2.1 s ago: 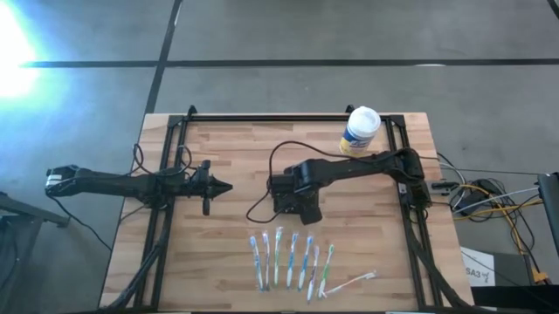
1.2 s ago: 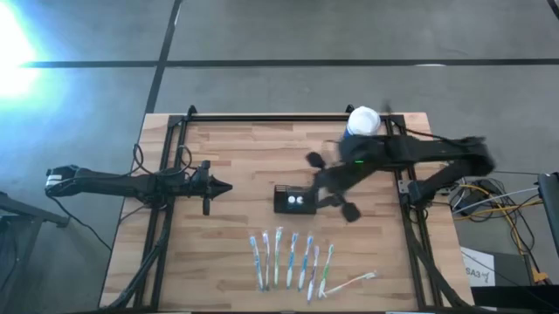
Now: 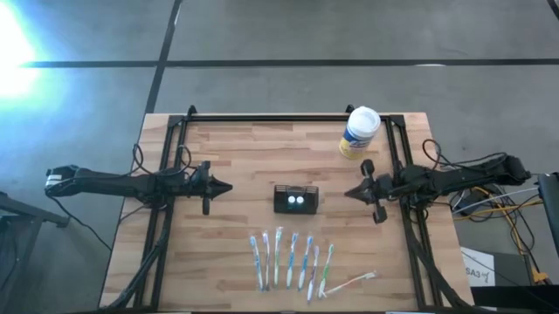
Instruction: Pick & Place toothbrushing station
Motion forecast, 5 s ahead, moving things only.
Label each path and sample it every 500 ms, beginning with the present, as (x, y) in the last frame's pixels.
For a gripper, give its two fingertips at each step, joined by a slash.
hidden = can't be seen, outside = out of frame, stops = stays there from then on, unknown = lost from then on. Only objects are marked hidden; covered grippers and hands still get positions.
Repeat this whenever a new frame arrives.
blue and white toothbrush: (257, 263) (257, 263) (257, 263) (257, 263) (257, 263) (257, 263) (257, 263) (256, 259) (252, 252) stops
robot's left gripper: (232, 187)/(232, 188) (231, 184)/(232, 185) (230, 177)/(230, 178) (238, 186)/(238, 186) (249, 218)/(249, 218) (258, 248)/(264, 255) (254, 253)/(263, 263) (253, 241)/(261, 249) (252, 228)/(258, 239) (251, 232)/(260, 241) (250, 237)/(258, 246)
robot's right gripper: (345, 193)/(345, 193) (357, 187)/(357, 187) stops

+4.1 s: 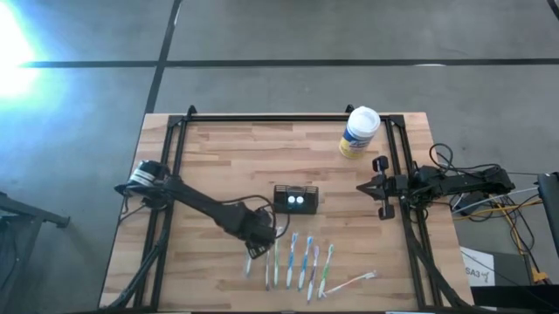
blue and white toothbrush: (252, 250) (252, 250) (252, 249) (251, 247) (250, 236) (263, 217) (270, 205) (277, 193) (283, 184) stops
robot's left gripper: (251, 227)/(256, 238) (250, 233)/(259, 242) (251, 237)/(259, 247) (251, 236)/(254, 243) (254, 234)/(254, 234) (270, 211)/(270, 211) (262, 182)/(262, 182) (271, 173)/(271, 173) (285, 179)/(285, 179) (287, 183)/(287, 183) (288, 185)/(288, 185)

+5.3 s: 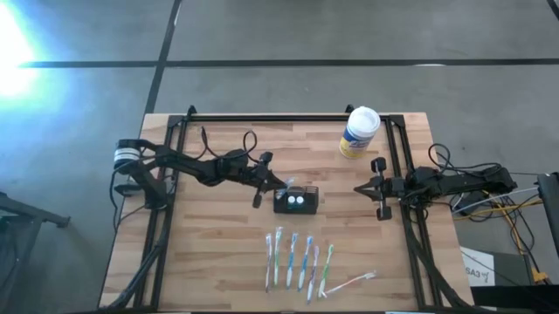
robot's left gripper: (288, 185)/(288, 187) (286, 185)/(284, 192) (269, 175)/(267, 183) (237, 181)/(237, 182) (233, 183)/(233, 183) (231, 181)/(231, 181) (232, 176)/(232, 176) (264, 201)/(264, 201) (296, 244)/(298, 249) (292, 245)/(299, 255) (289, 242)/(297, 251)

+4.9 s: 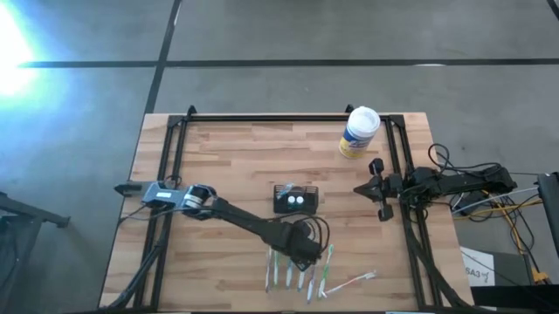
purple and white toothbrush: (268, 262) (267, 262) (252, 251) (232, 239) (220, 231) stops
green and white toothbrush: (277, 256) (275, 256) (272, 253) (268, 250) stops
blue and white toothbrush: (292, 260) (290, 256) (275, 248) (257, 239) (243, 229) (238, 230) (250, 191) (266, 183) (278, 185) stops
robot's left gripper: (289, 241)/(297, 251) (290, 243)/(294, 248) (303, 244)/(303, 244) (270, 234)/(270, 234) (244, 220)/(244, 220) (239, 221)/(239, 221) (251, 187)/(251, 187) (266, 178)/(266, 178) (278, 178)/(278, 178) (281, 179)/(281, 180) (283, 182)/(283, 182)

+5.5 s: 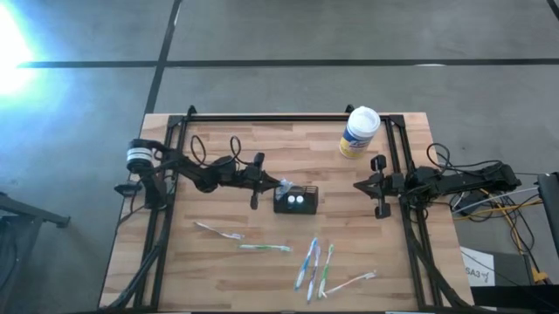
green and white toothbrush: (266, 248) (266, 248) (266, 248) (266, 248) (266, 248) (266, 248) (266, 248) (266, 247) (266, 243) (284, 228) (288, 205)
robot's left gripper: (284, 183)/(284, 183) (284, 183)/(284, 183) (283, 180)/(283, 187) (269, 171)/(268, 183) (256, 197)/(256, 198) (253, 222)/(253, 228) (255, 238)/(254, 251) (253, 237)/(252, 248) (253, 243)/(253, 245) (272, 233)/(271, 235) (282, 205)/(282, 207)

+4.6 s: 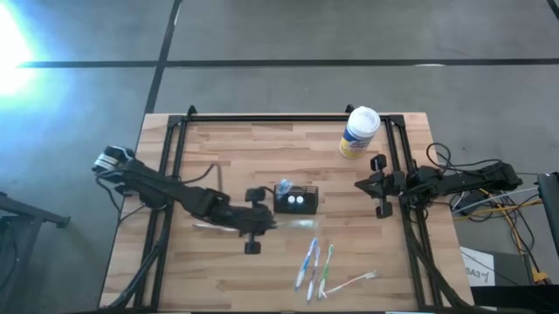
green and white toothbrush: (288, 224) (288, 200) (287, 175) (292, 180) (297, 176) (304, 175) (312, 176) (315, 179) (313, 182) (310, 186) (310, 188)
robot's left gripper: (277, 225)/(277, 227) (283, 201)/(283, 202) (283, 178)/(284, 180) (290, 174)/(290, 176) (293, 173)/(293, 174) (296, 173)/(296, 174) (296, 174)/(297, 179) (283, 176)/(285, 188) (253, 198)/(253, 199) (238, 199)/(238, 201) (238, 199)/(238, 201)
robot's right gripper: (354, 184)/(354, 184) (354, 186)/(353, 181) (343, 178)/(343, 165) (315, 179)/(316, 165) (303, 180)/(302, 167) (299, 179)/(298, 170) (299, 176)/(299, 176) (318, 174)/(318, 174) (317, 183)/(316, 183) (306, 182)/(306, 182) (309, 184)/(309, 184)

